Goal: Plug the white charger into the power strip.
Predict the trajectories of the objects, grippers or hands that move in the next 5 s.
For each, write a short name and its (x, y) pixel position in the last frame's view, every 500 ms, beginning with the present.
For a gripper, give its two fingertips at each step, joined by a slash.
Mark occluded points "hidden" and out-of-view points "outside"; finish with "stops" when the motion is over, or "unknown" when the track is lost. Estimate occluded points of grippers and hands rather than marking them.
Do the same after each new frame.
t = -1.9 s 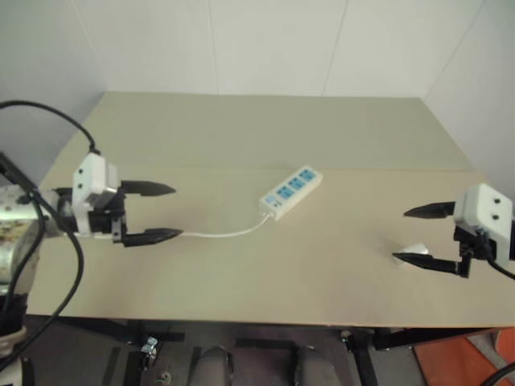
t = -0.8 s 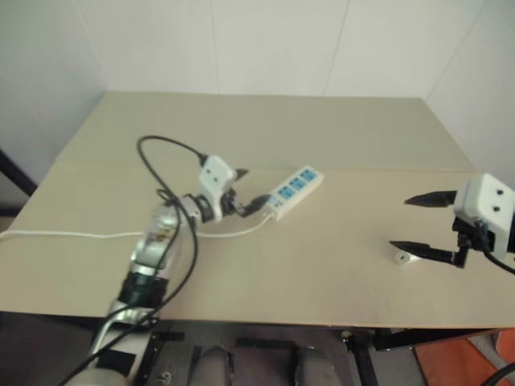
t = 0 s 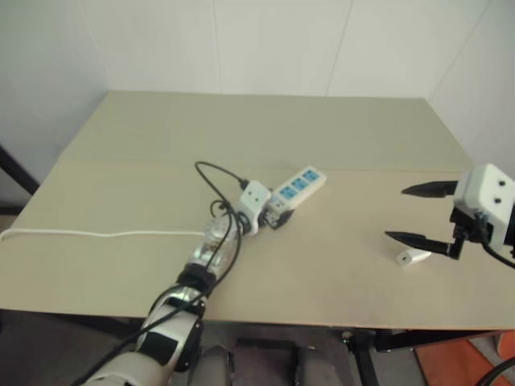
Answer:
white power strip with blue sockets: (295, 193) (296, 193) (299, 194) (299, 237) (299, 250) (298, 256) (297, 256) (296, 255) (296, 252) (295, 248) (292, 247)
white charger: (412, 255) (412, 255) (412, 255) (412, 255) (412, 255) (412, 255) (412, 255) (413, 256) (392, 237) (312, 175) (279, 213)
left gripper: (271, 191)/(295, 209) (272, 193)/(295, 207) (274, 194)/(295, 208) (272, 223)/(279, 251) (271, 232)/(276, 262) (270, 237)/(273, 268) (269, 237)/(273, 269) (269, 237)/(273, 269) (269, 235)/(273, 267) (269, 231)/(273, 262) (265, 228)/(268, 259)
right gripper: (401, 191)/(384, 232) (398, 191)/(381, 232) (394, 187)/(377, 228) (395, 193)/(384, 233) (396, 223)/(403, 260) (394, 239)/(413, 273) (392, 245)/(412, 276) (403, 248)/(411, 270) (382, 229)/(386, 248) (302, 167)/(297, 181) (270, 204)/(266, 217)

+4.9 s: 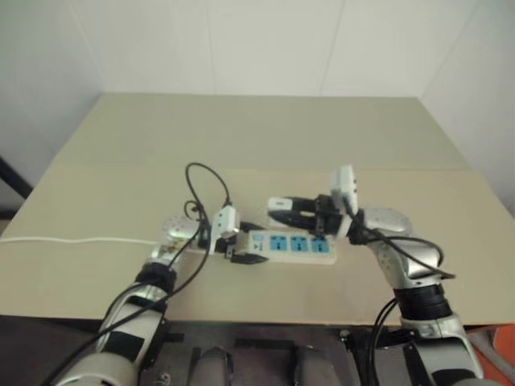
white charger: (280, 209) (274, 228) (274, 225) (273, 226) (273, 228) (274, 230) (278, 233) stops
left gripper: (266, 228)/(269, 259) (263, 228)/(267, 259) (263, 230)/(267, 260) (262, 230)/(266, 260) (262, 230)/(266, 260) (263, 230)/(267, 260) (265, 231)/(268, 261) (264, 232)/(267, 262) (263, 232)/(266, 262) (250, 227)/(252, 259) (229, 217)/(229, 253)
right gripper: (270, 200)/(267, 213) (266, 220)/(262, 231) (266, 217)/(262, 229) (266, 218)/(262, 229) (266, 220)/(262, 231) (268, 222)/(264, 234) (271, 224)/(267, 237) (271, 224)/(268, 238) (272, 225)/(269, 239) (296, 222)/(292, 244) (331, 213)/(325, 243)

